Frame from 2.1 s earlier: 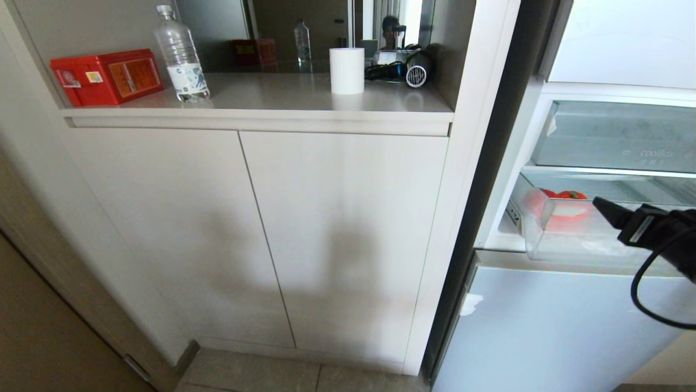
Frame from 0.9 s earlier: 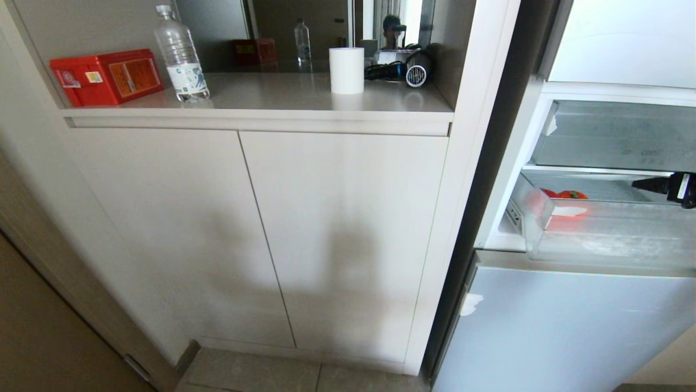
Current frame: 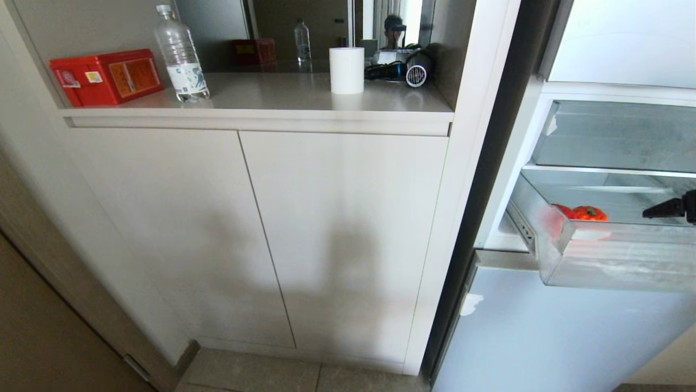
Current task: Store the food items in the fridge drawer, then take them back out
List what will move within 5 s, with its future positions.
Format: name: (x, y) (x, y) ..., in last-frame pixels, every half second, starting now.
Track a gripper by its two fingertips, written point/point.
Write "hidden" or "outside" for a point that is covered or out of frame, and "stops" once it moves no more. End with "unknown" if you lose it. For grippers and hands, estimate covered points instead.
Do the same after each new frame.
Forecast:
clear plastic fridge drawer: (632, 229) (636, 234) (638, 237) stops
small orange pumpkin: (586, 221) (594, 228) (598, 232) (601, 235) (602, 236) (601, 236) (601, 236) (600, 236) (599, 236) (599, 234) (594, 226)
red round fruit: (557, 219) (563, 227) (566, 231) (569, 235) stops
robot's right gripper: (654, 216)/outside (670, 216)/outside (688, 234)/outside (672, 234)/outside (626, 227)/(681, 230) (612, 231)/(666, 233) (601, 236)/(653, 238) (596, 240)/(647, 241) (593, 244)/(644, 245) (596, 242)/(636, 243) (615, 243)/(617, 243)

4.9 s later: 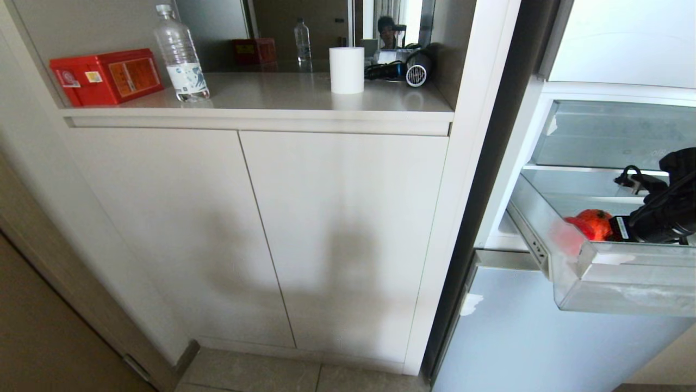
robot's right gripper: (613, 243)/(619, 243) (621, 236)/(622, 236) (612, 227)/(642, 227) (599, 225)/(643, 226) (584, 230)/(630, 231) stops

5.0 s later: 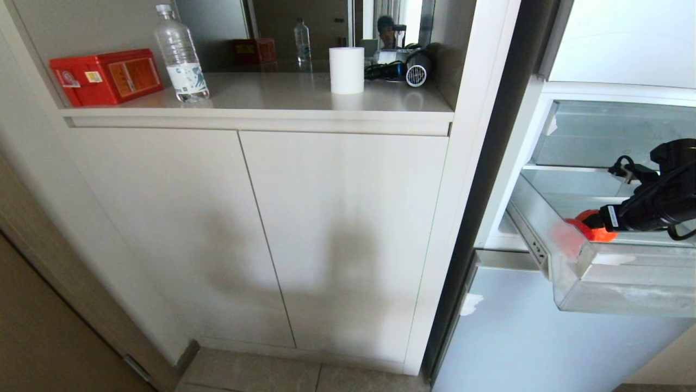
small orange pumpkin: (595, 226) (595, 226) (595, 226) (595, 226) (594, 226) (593, 225) (605, 217) (644, 211) (674, 212) hidden hidden
robot's right gripper: (580, 229)/(628, 230) (580, 229)/(627, 230) (578, 229)/(626, 230) (578, 230)/(625, 231) (583, 230)/(619, 231) (583, 230)/(615, 231) (596, 220)/(630, 222) (635, 215)/(674, 218) (695, 217)/outside outside outside

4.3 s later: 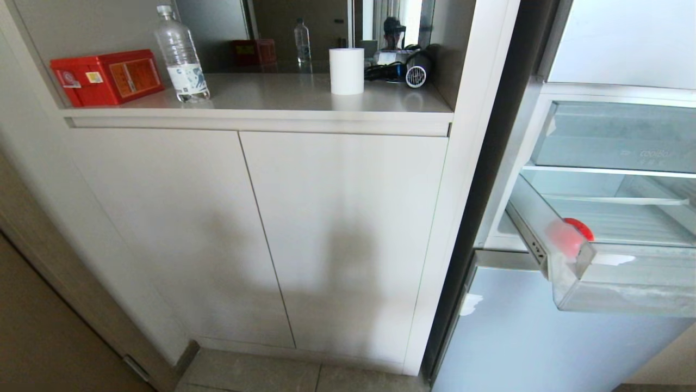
clear plastic fridge drawer: (642, 241) (642, 241) (642, 241) (642, 241) (642, 241) (642, 241) (593, 228) (479, 205) (378, 199) (317, 200) (307, 200)
red round fruit: (572, 236) (571, 236) (570, 236) (570, 236) (570, 236) (570, 236) (522, 224) (421, 210) (331, 209) (277, 215) (268, 217)

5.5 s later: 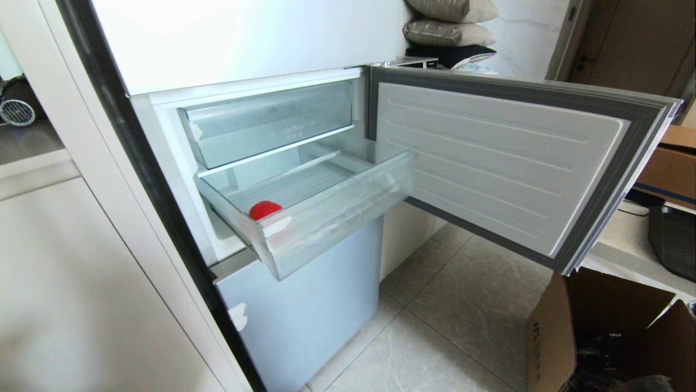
clear plastic fridge drawer: (307, 200) (307, 200) (307, 200) (307, 200) (307, 200) (307, 200) (307, 200) (307, 200) (307, 200) (332, 199) (418, 201)
red round fruit: (268, 217) (268, 217) (268, 217) (268, 217) (268, 217) (268, 217) (268, 217) (268, 217) (268, 217) (290, 213) (366, 210)
robot's right gripper: outside outside outside outside outside outside outside (693, 386)/(694, 385) outside outside outside

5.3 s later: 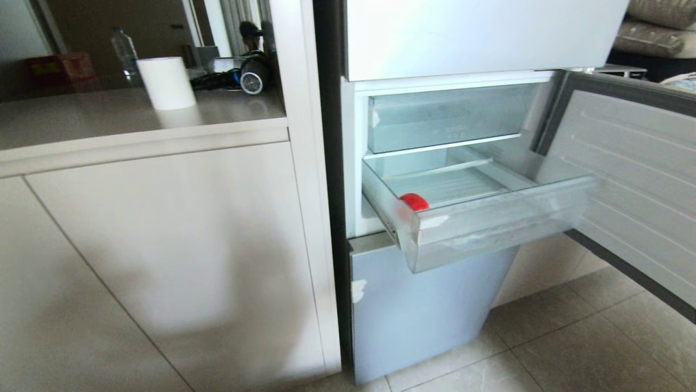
clear plastic fridge drawer: (471, 204) (576, 224) (620, 236) stops
red round fruit: (412, 208) (508, 222) (549, 232) stops
robot's right gripper: outside outside outside outside outside (628, 193)/(630, 193) (575, 201)/(596, 203) (550, 206)/(591, 212) (542, 215)/(590, 222) (536, 225)/(585, 232) (533, 230)/(583, 238)

